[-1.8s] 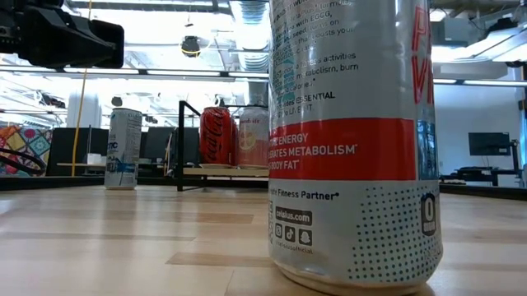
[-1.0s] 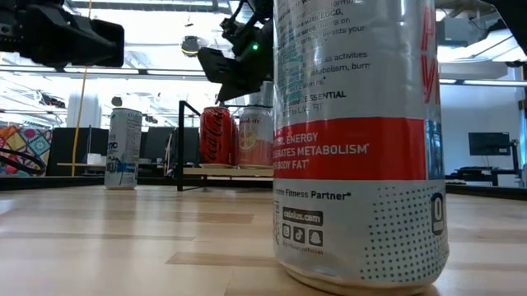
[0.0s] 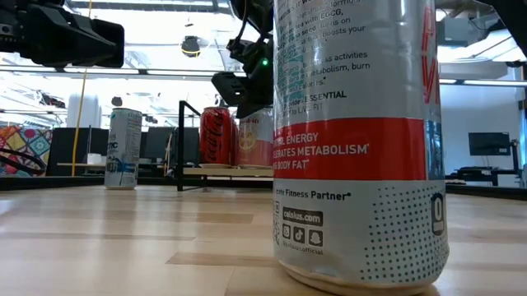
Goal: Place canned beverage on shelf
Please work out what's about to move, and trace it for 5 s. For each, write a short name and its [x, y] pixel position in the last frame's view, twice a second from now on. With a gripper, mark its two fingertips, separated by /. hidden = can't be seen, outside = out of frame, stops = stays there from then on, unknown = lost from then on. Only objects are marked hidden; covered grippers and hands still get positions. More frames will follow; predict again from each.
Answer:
robot's left gripper: [114, 48]/[114, 48] [114, 48]/[114, 48] [114, 49]/[114, 49] [114, 49]/[114, 49] [114, 49]/[114, 49] [133, 23]/[133, 23] [155, 37]/[155, 37] [151, 51]/[155, 48] [137, 90]/[148, 85] [137, 105]/[140, 102] [141, 111]/[140, 107]
robot's right gripper: [237, 118]/[237, 118] [243, 122]/[243, 122] [248, 126]/[248, 126] [249, 125]/[249, 125] [245, 95]/[245, 95] [301, 43]/[301, 43] [345, 27]/[345, 28] [346, 19]/[346, 19] [332, 39]/[332, 40] stops

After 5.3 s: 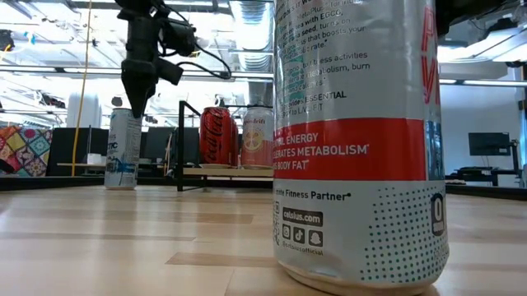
robot's left gripper: [140, 120]/[138, 117] [127, 120]/[125, 117] [129, 120]/[128, 117] [118, 118]/[133, 118] [117, 119]/[136, 117] [135, 111]/[153, 107] [136, 99]/[125, 92] [141, 100]/[129, 92] [134, 113]/[120, 108] [133, 112]/[116, 107] [141, 112]/[117, 110]
robot's right gripper: [334, 44]/[334, 45] [336, 49]/[336, 50] [336, 49]/[336, 50] [336, 49]/[336, 50] [338, 55]/[338, 55] [339, 57]/[338, 57] [339, 57]/[338, 57] [340, 57]/[339, 58] stops

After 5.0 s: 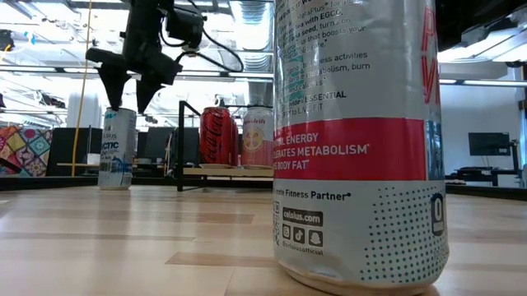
white and blue Celsius Arctic can: [117, 149] [117, 149] [117, 149] [129, 119] [155, 88] [218, 93] [270, 124] [268, 133] [265, 142] stops
robot's left gripper: [141, 112]/[117, 110] [135, 120]/[109, 119] [132, 126]/[107, 125] [120, 113]/[101, 108] [138, 62]/[126, 44] [225, 72]/[213, 63] [259, 106]/[248, 104] [254, 118]/[239, 115] [257, 117]/[240, 113] [253, 108]/[237, 105] [210, 35]/[199, 21]
robot's right gripper: [342, 60]/[342, 61] [342, 60]/[342, 61] [342, 61]/[342, 61] [342, 61]/[342, 61] [342, 60]/[341, 60] [343, 61]/[343, 61] [370, 91]/[370, 91] [365, 96]/[365, 96] [365, 95]/[365, 95] [365, 95]/[365, 95] [358, 79]/[358, 80]

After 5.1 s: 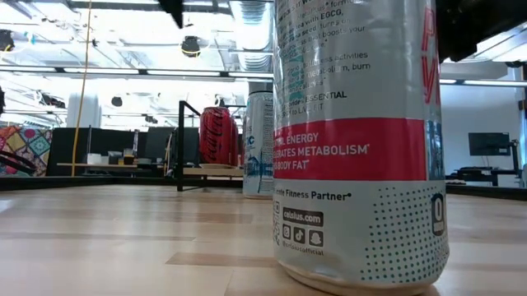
robot's left gripper: [185, 30]/[172, 17] [160, 39]/[140, 24] [144, 40]/[125, 29] [136, 49]/[122, 43] [136, 76]/[118, 76] stops
robot's right gripper: [356, 76]/[356, 77] [310, 33]/[310, 35] [288, 17]/[289, 19] [280, 25]/[281, 26] [257, 27]/[257, 27] [245, 66]/[261, 75] [250, 72]/[272, 86] [251, 76]/[272, 89] [252, 79]/[278, 96] [246, 80]/[276, 98] [244, 101]/[275, 113]

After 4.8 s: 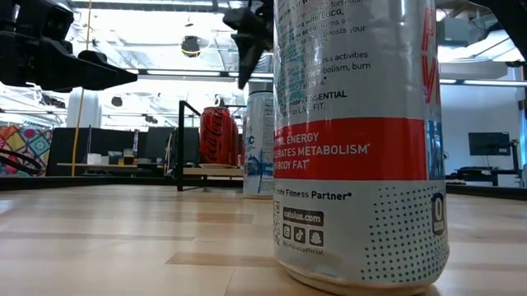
white and blue Celsius Arctic can: [264, 146] [266, 146] [273, 145] [284, 142] [284, 142] [284, 142] [284, 142] [285, 142] hidden hidden hidden
robot's right gripper: [240, 93]/[271, 108] [251, 109]/[281, 119] [270, 109]/[282, 116] [281, 101]/[281, 111] [281, 99]/[283, 107] [268, 78]/[294, 94] [273, 85]/[301, 98] [271, 99]/[298, 108] [286, 97]/[302, 103] [299, 90]/[305, 94] [298, 96]/[304, 100]

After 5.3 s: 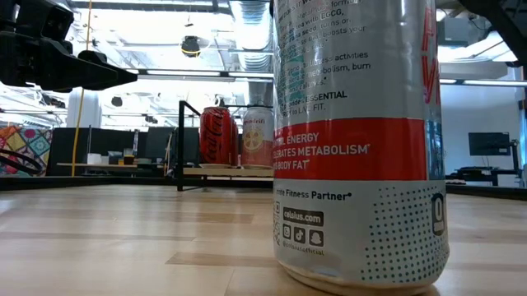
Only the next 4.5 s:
robot's right gripper: [300, 99]/[305, 102] [299, 101]/[305, 105] [299, 101]/[304, 106] [298, 101]/[303, 106] [300, 106]/[306, 110] [300, 105]/[309, 109] [301, 78]/[312, 84] outside/[299, 27] outside outside

